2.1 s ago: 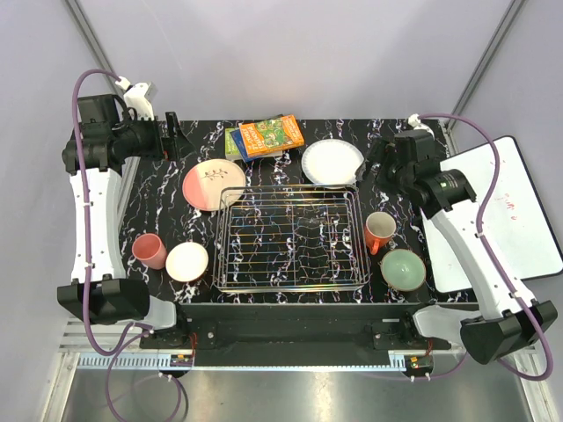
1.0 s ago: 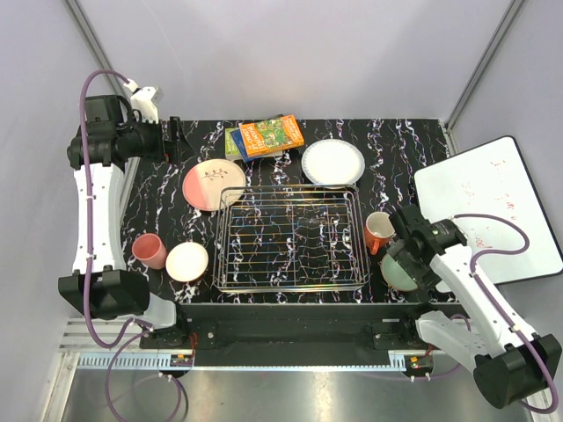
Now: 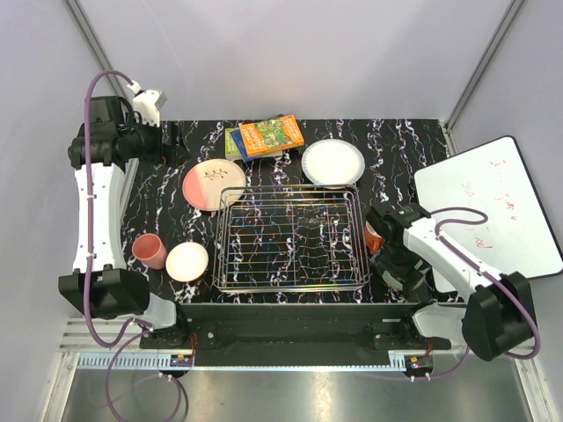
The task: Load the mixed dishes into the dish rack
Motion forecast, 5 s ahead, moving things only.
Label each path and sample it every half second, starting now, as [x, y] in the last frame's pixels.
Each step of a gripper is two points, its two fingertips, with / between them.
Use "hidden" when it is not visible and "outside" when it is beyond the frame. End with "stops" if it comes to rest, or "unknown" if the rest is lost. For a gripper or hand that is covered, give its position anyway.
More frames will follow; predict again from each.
green bowl: [403, 270] [403, 272] [404, 274] [406, 275] [407, 272] [365, 237] [321, 220] [309, 219] stops
robot's left gripper: [161, 149]/[190, 156] [161, 149]/[189, 156] [160, 149]/[188, 157] [158, 149]/[187, 157] [158, 149]/[187, 157] [161, 149]/[189, 157] [161, 149]/[189, 157] [161, 151]/[189, 160] [162, 151]/[190, 160] [249, 148]/[271, 176] [310, 204]/[320, 235]
robot's right gripper: [383, 274]/[406, 292] [381, 264]/[404, 279] [381, 264]/[403, 275] [393, 276]/[393, 276] [391, 257]/[391, 257] [344, 221]/[344, 221] [300, 215]/[300, 215] [289, 220]/[292, 220] [281, 216]/[303, 213] [361, 174]/[388, 186] [414, 196]/[436, 218]

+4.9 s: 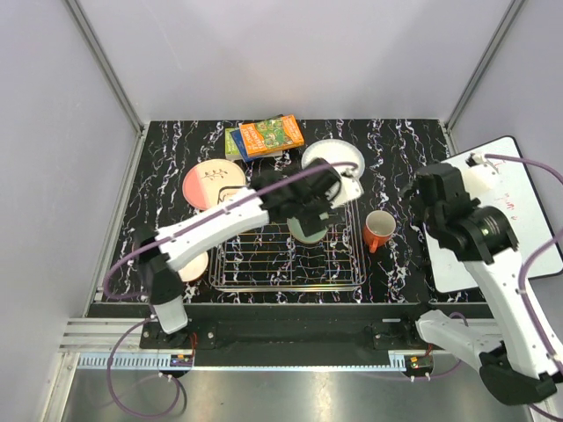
green bowl: [309, 221] [309, 221] [309, 221] [309, 221] [305, 214] [309, 205] [330, 190] [333, 197] [341, 206] [352, 215] [336, 223]
robot's left gripper: [302, 191]/[315, 222] [311, 206]/[321, 236] [312, 215]/[321, 245] [308, 219]/[319, 249] [309, 227]/[312, 233] [315, 221]/[315, 221] [341, 187]/[341, 187] [349, 183]/[349, 183] [340, 193]/[340, 193] [357, 205]/[357, 204] [338, 211]/[339, 210]
robot's right gripper: [409, 187]/[432, 208] [413, 203]/[435, 225] [409, 204]/[431, 225] [408, 204]/[430, 225] [406, 207]/[426, 227] [407, 209]/[426, 228] [412, 222]/[429, 238] [409, 224]/[425, 239] [407, 222]/[422, 237] [403, 226]/[417, 240] [402, 227]/[416, 241]

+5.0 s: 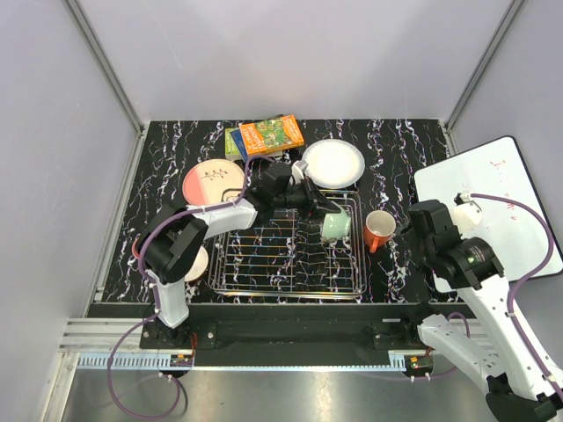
orange bowl with white interior: [186, 262] [186, 262] [186, 262] [186, 262] [186, 262] [186, 262] hidden [186, 262] hidden hidden [271, 172]
robot's left gripper: [339, 211]/[339, 210] [335, 214]/[348, 199] [333, 190]/[347, 177] [233, 188]/[255, 207] [178, 243]/[197, 272] [177, 266]/[186, 298] [186, 264]/[194, 295] [188, 264]/[197, 289] [190, 270]/[194, 281] [189, 268]/[189, 268] [222, 174]/[222, 174]
robot's right gripper: [402, 226]/[417, 240] [401, 227]/[415, 241] [390, 225]/[406, 238] [395, 223]/[412, 235] [397, 228]/[415, 240] stops

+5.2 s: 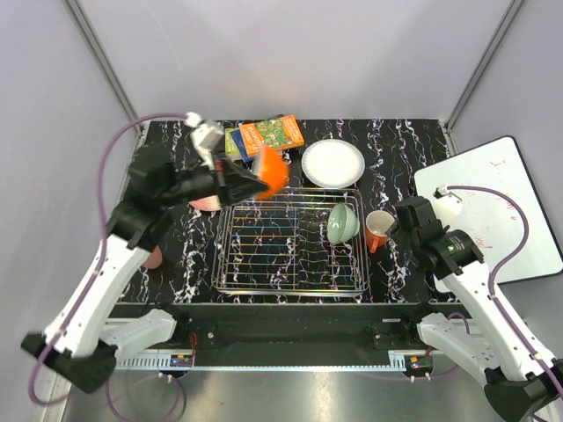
orange bowl with white interior: [271, 172] [332, 208] [348, 226] [350, 246] [352, 256] [347, 267] stops
robot's left gripper: [268, 183]/[268, 183] [338, 207]/[338, 207] [361, 226]/[361, 226] [350, 248]/[350, 248] [359, 250]/[359, 250] [356, 254]/[356, 254] [342, 265]/[366, 247] [370, 223]/[396, 213] [265, 132]/[293, 139] [232, 147]/[259, 158] [224, 143]/[253, 153]
robot's right gripper: [395, 228]/[412, 240] [394, 225]/[411, 238] [392, 220]/[408, 233] [390, 222]/[406, 234] [384, 221]/[400, 234] [388, 219]/[404, 232] [391, 219]/[409, 233] [389, 216]/[407, 230] [383, 169]/[400, 185] [360, 156]/[376, 170] [360, 161]/[375, 174]

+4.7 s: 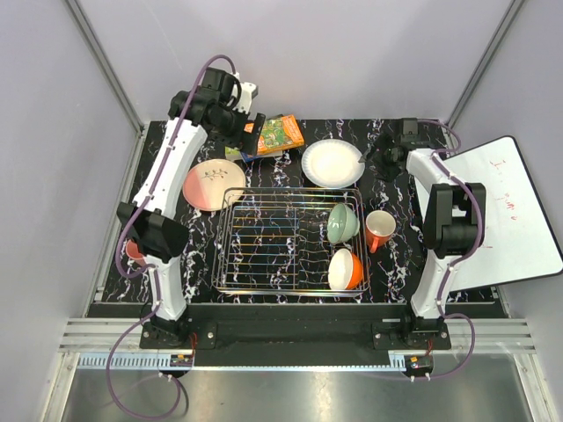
white plate: [333, 164] [333, 164] [333, 164] [331, 161] [342, 163] [341, 166] [334, 169] [327, 181] [319, 192] [316, 185] [313, 179]
robot's left gripper: [228, 143]/[256, 153] [219, 148]/[248, 158] [214, 154]/[243, 164] [214, 153]/[243, 163] [212, 171]/[240, 182] [210, 171]/[239, 181] [208, 176]/[236, 185] [209, 180]/[236, 189] stops
robot's right gripper: [361, 162]/[377, 176] [357, 168]/[371, 181] [350, 163]/[360, 174] [350, 167]/[351, 168] [359, 165]/[359, 165] [377, 152]/[377, 152] [355, 155]/[355, 155] [337, 168]/[337, 168] [325, 181]/[325, 181] [319, 180]/[319, 180] [320, 171]/[320, 171]

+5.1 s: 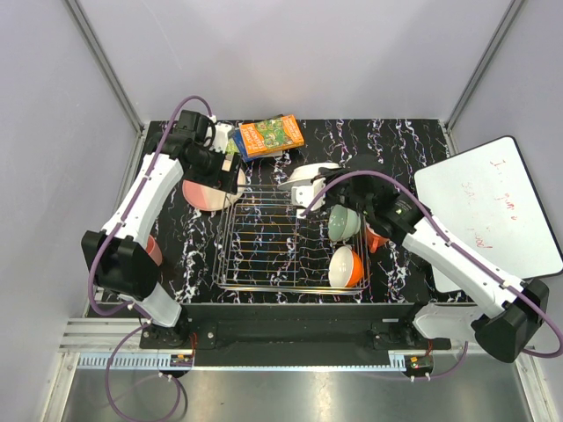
green bowl: [344, 222] [344, 222] [344, 222] [344, 222] [343, 219] [341, 218] [340, 216] [340, 216] [340, 216] [344, 228] [347, 241]
orange bowl with white interior: [346, 267] [346, 267] [346, 267] [346, 267] [346, 265] [344, 263] [342, 261] [342, 261] [342, 261] [343, 274] [345, 287]
white plate: [312, 178] [314, 182] [318, 187] [316, 190] [313, 192] [312, 192] [311, 191] [311, 191] [311, 191] [316, 201] [322, 213]
wire dish rack: [293, 238] [293, 238] [293, 238] [293, 238] [292, 237] [290, 235] [289, 233] [289, 233] [289, 233] [290, 243] [292, 254]
robot's left gripper: [208, 184]/[236, 191] [209, 184]/[236, 191] [209, 184]/[236, 191] [208, 184]/[235, 191] [208, 188]/[235, 195] [208, 187]/[234, 195] [206, 187]/[233, 195] [206, 189]/[232, 197] [211, 204]/[234, 211] [223, 223]/[229, 225] [229, 236]/[233, 237]
robot's right gripper: [320, 170]/[320, 170] [322, 171]/[322, 171] [321, 180]/[321, 180] [321, 182]/[321, 182] [321, 180]/[321, 180] [322, 179]/[323, 174] [319, 199]/[330, 170] [323, 191]/[338, 161] [331, 169]/[357, 144] stops

